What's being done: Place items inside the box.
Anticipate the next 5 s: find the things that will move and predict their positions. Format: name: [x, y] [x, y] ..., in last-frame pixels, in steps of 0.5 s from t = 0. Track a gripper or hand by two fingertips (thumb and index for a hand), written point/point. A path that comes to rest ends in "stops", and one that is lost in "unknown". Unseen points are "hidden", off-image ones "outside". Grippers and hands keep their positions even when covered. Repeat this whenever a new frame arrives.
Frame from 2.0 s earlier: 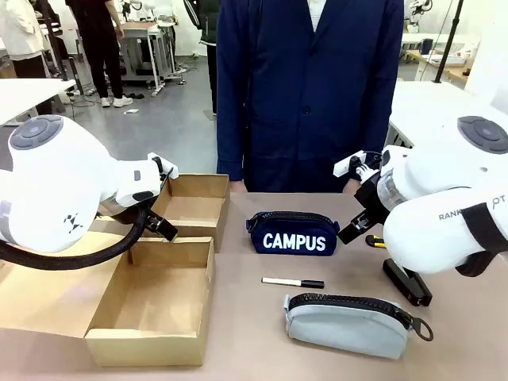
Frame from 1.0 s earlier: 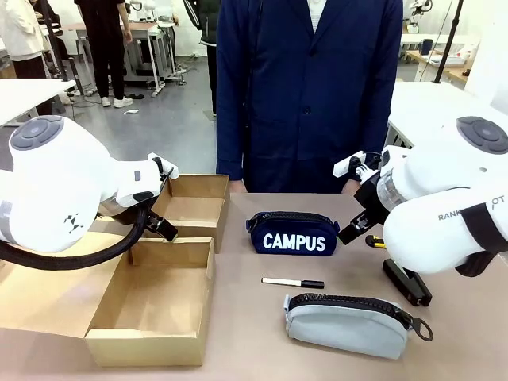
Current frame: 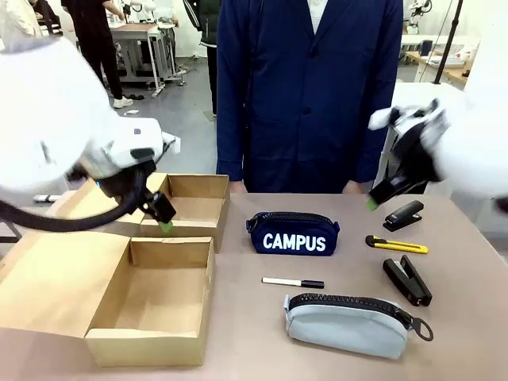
hand on the right: [343, 195]/[349, 206] [343, 196]/[349, 207] [343, 195]/[350, 206] [343, 193]/[349, 205] [341, 193]/[348, 204] [341, 193]/[348, 204] [341, 193]/[348, 204] [340, 193]/[347, 204] [339, 192]/[346, 203] [363, 217]/[382, 232] [385, 251]/[416, 270]
robot's left gripper: [162, 223]/[130, 207] [184, 136]/[140, 140] [169, 150]/[124, 149] [170, 152]/[126, 151] [173, 139]/[131, 146] [20, 52]/[14, 112] outside outside stops
robot's right gripper: [404, 187]/[374, 199] outside outside/[502, 153] outside/[506, 153] outside outside outside outside outside outside outside

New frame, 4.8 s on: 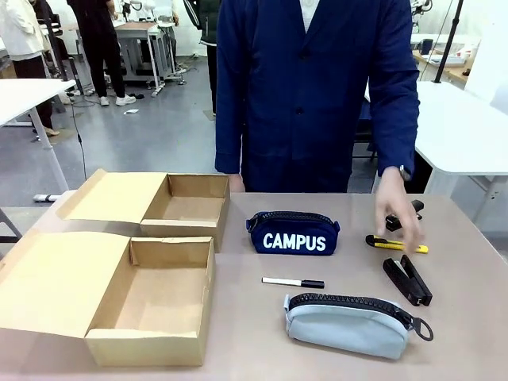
black stapler: [407, 281] [409, 279] [298, 171] [194, 178] [190, 188] [185, 198] [180, 208] stops
white marker with black cap: [293, 283] [293, 283] [293, 283] [293, 283] [293, 283] [293, 283] [293, 283] [293, 282] [293, 280] [293, 279] [233, 219]
hand on the left: [244, 193]/[237, 202] [239, 190]/[233, 193] [280, 145]/[286, 171] [202, 183]/[182, 187] outside outside outside outside outside [295, 272]/[289, 287] [234, 214]/[228, 224]
hand on the right: [381, 235]/[410, 254] [391, 275]/[425, 294] [291, 160]/[302, 177] [300, 156]/[297, 171] [308, 169]/[308, 183] [316, 182]/[320, 194] [325, 194]/[331, 206] [331, 193]/[337, 204] [337, 192]/[343, 202] [343, 191]/[348, 201] [339, 193]/[345, 204]
robot's right gripper: outside outside outside outside [470, 296]/[503, 333] [451, 308]/[487, 353] [362, 270]/[377, 316] [343, 287]/[355, 329] [336, 295]/[343, 334] [340, 318]/[341, 325] [342, 318]/[344, 330]

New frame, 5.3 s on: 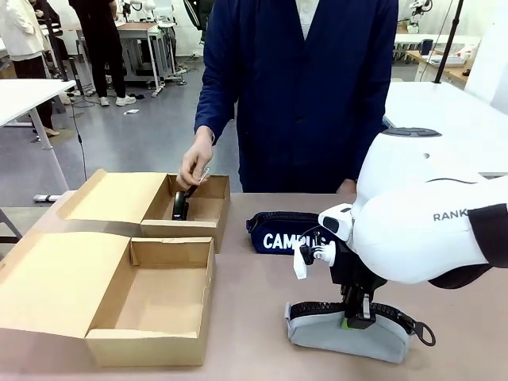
light grey pencil case: [352, 332] [354, 340] [320, 333] [277, 324] [224, 308] [152, 275] [157, 275] [149, 284] [148, 293] [151, 295] [156, 294]
white marker with black cap: [197, 183] [194, 206] [194, 211] [195, 212] [196, 213] hidden hidden hidden hidden hidden hidden
hand on the left: [197, 179]/[191, 187] [209, 192]/[193, 206] outside outside outside outside outside outside outside outside [286, 217]/[288, 237]
robot's right gripper: [344, 323]/[344, 327] [346, 329]/[346, 332] [316, 300]/[314, 302] [308, 308]/[305, 310] [206, 279]/[201, 277] [166, 256]/[162, 254] [167, 259]/[162, 258] [157, 265]/[152, 263] [149, 282]/[144, 281] [153, 286]/[149, 285] [171, 288]/[131, 279]

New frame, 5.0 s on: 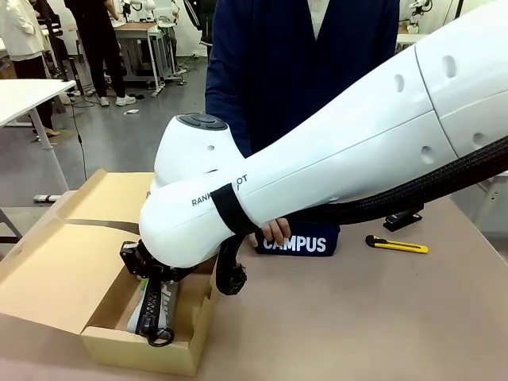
navy CAMPUS pencil case: [294, 235] [265, 220] [237, 205] [209, 190] [206, 206] stops
hand on the left: [286, 217]/[288, 237] [262, 202]/[257, 218] [238, 187]/[225, 199] [214, 171]/[194, 180] [217, 195]/[205, 198] [215, 204]/[201, 200] outside outside outside outside outside
hand on the right: outside outside outside [338, 194]/[344, 205] outside [336, 194]/[342, 205] [329, 193]/[335, 204] [323, 192]/[329, 203] [322, 193]/[328, 203] [325, 193]/[330, 204] [326, 187]/[328, 196]
robot's right gripper: [171, 288]/[131, 279] [165, 284]/[130, 276] [157, 287]/[108, 276] [228, 285]/[172, 272] [293, 291]/[250, 267] [358, 225]/[338, 179] outside outside outside outside outside

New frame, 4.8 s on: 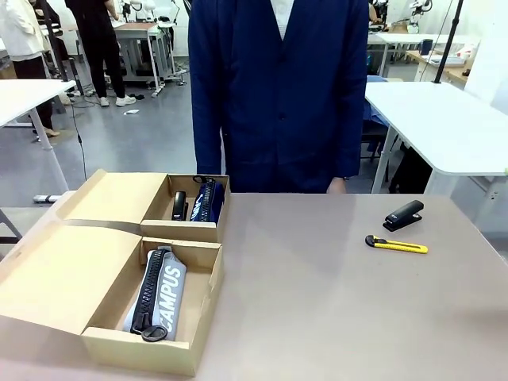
yellow utility knife: [396, 244] [396, 244] [396, 244] [397, 238] [313, 183] [213, 172] [174, 203] [170, 214] stops
hand on the left: outside [245, 195]/[238, 206] [246, 194]/[239, 204] [244, 193]/[237, 202] [268, 168]/[265, 176] [202, 168]/[196, 173] [174, 200]/[165, 208] [215, 172]/[211, 181] [236, 178]/[230, 187] [235, 194]/[225, 204] outside
hand on the right: [328, 194]/[333, 205] [323, 176]/[321, 182] [387, 231]/[399, 248] [396, 232]/[406, 244] [324, 180]/[336, 189] [317, 180]/[323, 188] [338, 190]/[344, 200] [340, 193]/[346, 204] [334, 193]/[340, 204] [327, 192]/[334, 202] [322, 192]/[328, 202]
robot's right gripper: outside/[506, 173] outside outside/[506, 193] outside outside outside [465, 194]/[457, 201] [444, 202]/[449, 213] [417, 195]/[441, 212] [409, 203]/[432, 221] [392, 201]/[411, 221]

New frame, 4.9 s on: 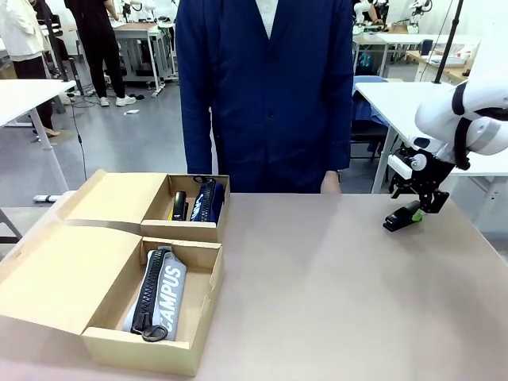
black stapler: [403, 216] [403, 216] [404, 217] [405, 218] [416, 222] [458, 235] [443, 241] [393, 244] [349, 250] [329, 256] [315, 263]
cardboard box with hinged lid: [155, 207] [155, 207] [155, 207] [155, 207] [157, 206] [168, 198] [180, 201] [187, 207] stops
hand on the left: outside outside outside outside [199, 172]/[192, 180] [168, 142]/[169, 152] [181, 149]/[179, 156] [211, 171]/[201, 174] [219, 179]/[207, 179] outside outside
hand on the right: [321, 191]/[328, 201] [324, 194]/[329, 206] [325, 193]/[331, 204] [300, 183]/[301, 192] [243, 168]/[235, 175] [226, 196]/[214, 209] [214, 200]/[211, 219] [211, 198]/[217, 217] [216, 211]/[221, 224] outside outside
robot's right gripper: [394, 199]/[413, 219] [395, 211]/[409, 225] [399, 217]/[404, 223] [400, 218]/[406, 224] [407, 215]/[412, 221] [456, 230]/[461, 237] [458, 239]/[463, 246] [356, 242]/[354, 245] [334, 250]/[327, 252] stops

